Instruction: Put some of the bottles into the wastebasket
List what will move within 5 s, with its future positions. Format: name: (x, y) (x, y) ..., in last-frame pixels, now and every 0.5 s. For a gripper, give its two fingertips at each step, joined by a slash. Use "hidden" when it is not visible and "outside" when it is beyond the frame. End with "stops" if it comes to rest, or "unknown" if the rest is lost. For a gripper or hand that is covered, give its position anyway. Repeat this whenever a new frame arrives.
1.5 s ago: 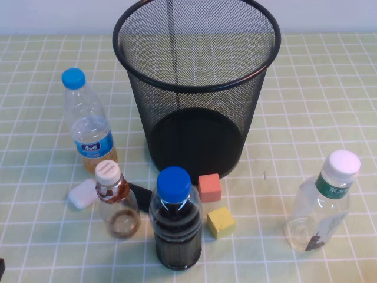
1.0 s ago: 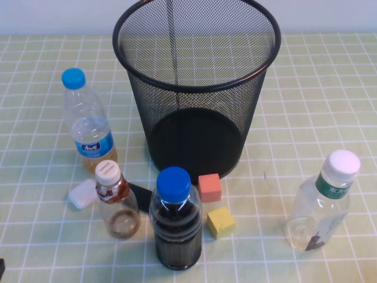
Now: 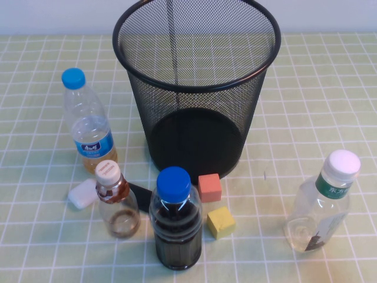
clear bottle with green label and white cap: (320, 203) (320, 203) (320, 203) (320, 203) (320, 203) (315, 190) (292, 126) (268, 61) (246, 21) (228, 80) (207, 103)
right gripper: outside outside outside outside outside (311, 163)/(356, 146) outside outside outside (230, 6)/(253, 0) outside

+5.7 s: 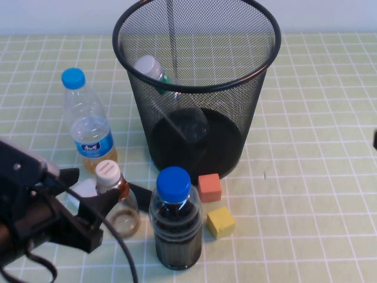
clear bottle with green label and white cap: (173, 101) (186, 113) (196, 123) (196, 123) (196, 123) (196, 123) (196, 123) (204, 114) (208, 110) stops
small clear bottle with brown label: (117, 202) (117, 197) (118, 180) (125, 112) (134, 76) (148, 87) (162, 98) (184, 131) (194, 147) stops
left gripper: (77, 173)/(117, 194) (84, 168)/(117, 184) (89, 150)/(118, 162) (85, 76)/(121, 91) (89, 27)/(130, 41) (106, 15)/(147, 23) (123, 2)/(163, 4) (111, 0)/(151, 6) (50, 111)/(102, 118) (6, 200)/(50, 207) (0, 209)/(34, 217)

